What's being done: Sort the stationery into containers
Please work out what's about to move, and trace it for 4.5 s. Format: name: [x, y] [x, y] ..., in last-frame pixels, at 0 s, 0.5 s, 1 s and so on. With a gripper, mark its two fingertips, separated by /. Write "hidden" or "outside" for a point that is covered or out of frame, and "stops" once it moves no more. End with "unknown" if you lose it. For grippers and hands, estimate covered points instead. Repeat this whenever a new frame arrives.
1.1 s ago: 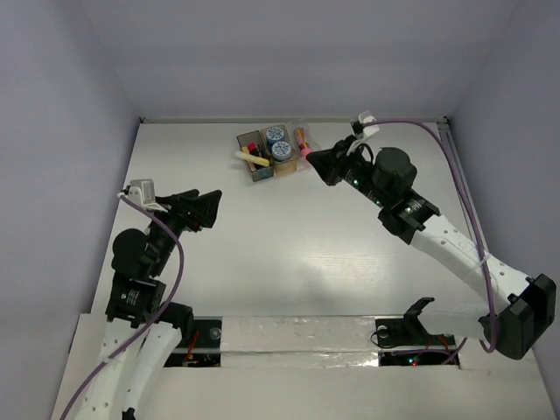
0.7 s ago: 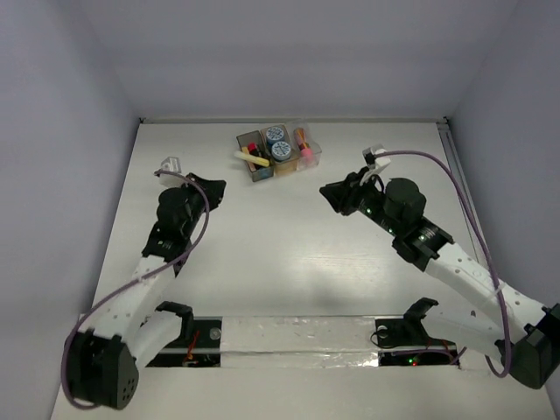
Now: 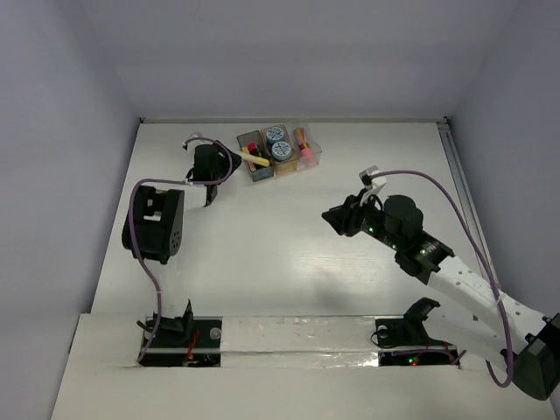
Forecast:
left gripper: [242, 160]/[238, 155] [245, 157]/[242, 153] [246, 155]/[244, 150] [247, 151]/[244, 147] [245, 150]/[243, 145] [244, 146]/[242, 142] [241, 154]/[239, 149] [243, 157]/[241, 153] [246, 157]/[244, 153] [241, 155]/[239, 150]

